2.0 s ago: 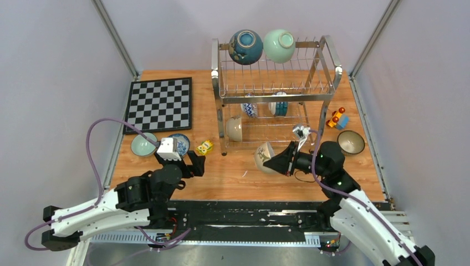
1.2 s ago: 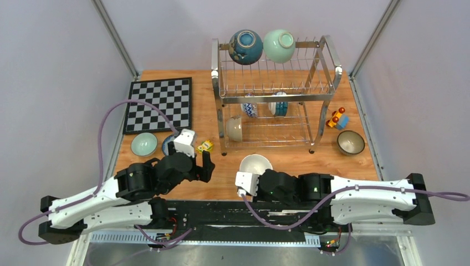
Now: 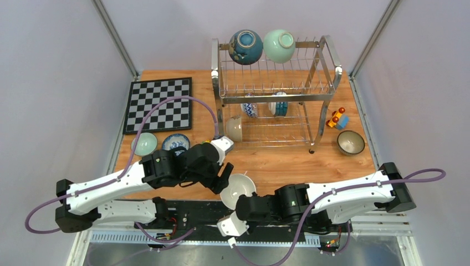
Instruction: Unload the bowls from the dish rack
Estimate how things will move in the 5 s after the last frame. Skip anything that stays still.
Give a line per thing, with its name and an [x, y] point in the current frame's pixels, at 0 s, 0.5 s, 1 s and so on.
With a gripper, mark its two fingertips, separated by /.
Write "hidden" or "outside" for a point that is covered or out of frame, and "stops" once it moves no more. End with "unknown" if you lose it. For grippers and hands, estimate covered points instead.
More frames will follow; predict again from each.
cream floral bowl: [237, 192] [236, 193] [232, 191] [229, 189] [226, 187] [225, 184] [224, 180] [224, 177] [223, 176] [226, 185] [228, 181]
robot's left gripper: [214, 172]/[228, 184] [219, 181]/[226, 186] [225, 184]/[225, 184] [219, 182]/[219, 182] [214, 182]/[214, 182] [214, 178]/[214, 178] [214, 175]/[215, 175] [212, 178]/[212, 178] [211, 178]/[211, 178] [204, 174]/[214, 172] [209, 178]/[218, 178]
robot's right gripper: [243, 207]/[243, 206] [242, 209]/[241, 208] [240, 209]/[240, 208] [239, 212]/[236, 195] [254, 179]/[266, 166] [257, 170]/[273, 165] [243, 163]/[259, 161] [238, 170]/[250, 167] [238, 172]/[238, 172] [239, 178]/[239, 178] [241, 176]/[241, 176]

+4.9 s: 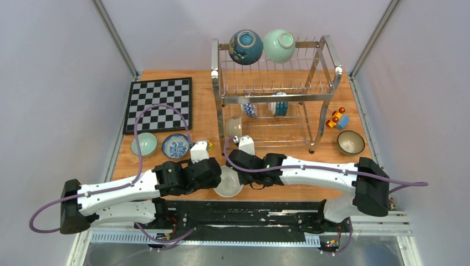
cream floral bowl: [228, 181] [227, 181] [226, 182] [207, 172] [183, 154] [184, 145] [194, 117] [199, 111] [201, 112] stops
robot's left gripper: [208, 178]/[218, 178] [212, 179]/[218, 179] [214, 179]/[214, 179] [192, 171]/[192, 171] [164, 157]/[164, 157] [170, 148]/[171, 148] [181, 117]/[181, 117] [190, 111]/[190, 110] [192, 114]/[192, 113] [192, 116]/[192, 116] [188, 118]/[195, 113]
robot's right gripper: [241, 176]/[241, 176] [241, 176]/[241, 176] [239, 177]/[243, 176] [248, 176]/[260, 171] [258, 182]/[269, 176] [254, 182]/[264, 176] [257, 181]/[266, 175] [260, 182]/[269, 176] stops

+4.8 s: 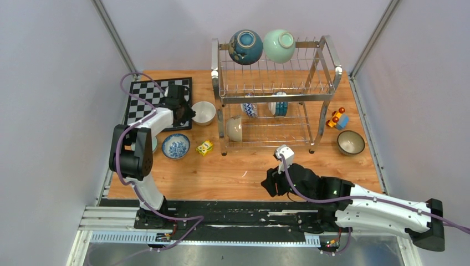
robot's left gripper: [190, 117]/[194, 115] [180, 117]/[194, 108] [178, 134]/[197, 128] [185, 151]/[204, 148] [189, 157]/[206, 154] [187, 161]/[204, 157] stops
robot's right gripper: [262, 182]/[270, 176] [263, 179]/[273, 173] [269, 159]/[279, 153] [268, 145]/[279, 141] [250, 143]/[257, 140] [242, 133]/[249, 132] [237, 132]/[242, 131] [234, 131]/[236, 131] [234, 129]/[235, 129] stops

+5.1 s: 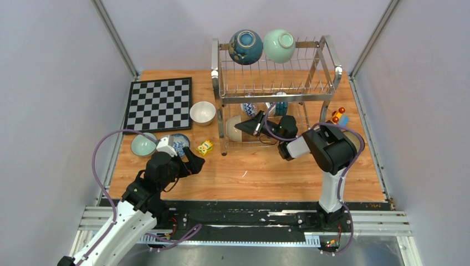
beige bowl: [234, 129] [234, 129] [234, 128] [234, 127] [234, 124] [237, 122] [241, 131] [253, 154] [260, 172] [251, 178] [248, 180]
robot's left gripper: [186, 163]/[204, 159] [187, 163]/[204, 159] [186, 163]/[203, 159] [186, 162]/[203, 158] [187, 162]/[203, 158] [186, 163]/[203, 158] [186, 161]/[203, 157] [185, 155]/[201, 151] [182, 149]/[198, 141] [179, 153]/[195, 148] [185, 163]/[203, 162]
robot's right gripper: [235, 125]/[235, 125] [235, 124]/[235, 124] [236, 123]/[236, 123] [237, 123]/[238, 123] [236, 118]/[236, 118] [238, 116]/[238, 116] [243, 126]/[243, 126] [255, 154]/[255, 154] [259, 177]/[260, 177] [250, 189]/[250, 188] [244, 194]/[244, 193]

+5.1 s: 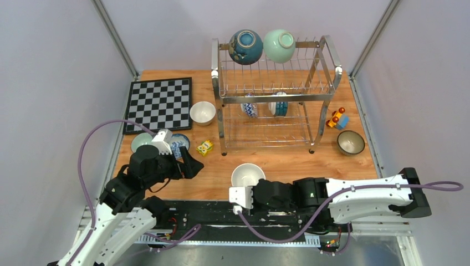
beige bowl: [248, 180] [247, 181] [247, 185] [247, 187] [245, 188] [244, 188] [240, 186] [232, 179] [225, 175] [222, 176] [224, 179]
robot's left gripper: [185, 164]/[203, 164] [200, 170]/[219, 178] [212, 167]/[232, 175] [221, 168]/[238, 178] [225, 171]/[238, 179] [232, 178]/[235, 180] [233, 180]/[233, 180] [219, 172]/[220, 172] [215, 172]/[215, 172] [212, 173]/[212, 173] [210, 175]/[212, 175]
robot's right gripper: [245, 196]/[245, 195] [246, 197]/[246, 196] [250, 201]/[250, 200] [250, 203]/[249, 202] [249, 204]/[248, 204] [247, 204]/[247, 203] [248, 210]/[243, 195] [236, 194]/[248, 171] [236, 170]/[249, 165] [234, 174]/[242, 171] [237, 172]/[237, 172]

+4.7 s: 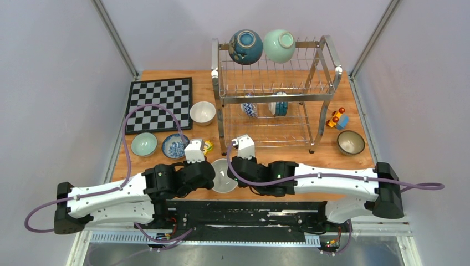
beige bowl: [222, 176] [225, 181] [226, 183] [227, 182] [227, 182] [228, 183] [229, 183] [227, 183] [223, 181] [202, 158] [196, 132]
robot's left gripper: [211, 174]/[212, 174] [204, 174]/[215, 174] [208, 176]/[216, 177] [210, 179]/[215, 179] [212, 179]/[216, 180] [214, 181]/[216, 181] [216, 180]/[216, 180] [215, 181]/[215, 181] [210, 177]/[210, 177] [186, 157]/[186, 157] [175, 136]/[176, 136]
robot's right gripper: [236, 174]/[238, 173] [239, 176]/[239, 176] [240, 178]/[240, 178] [241, 179]/[241, 179] [241, 179]/[241, 179] [242, 179]/[242, 179] [242, 180]/[243, 179] [229, 179]/[244, 175] [245, 176]/[261, 169] [260, 181]/[274, 173] [259, 191]/[271, 182]

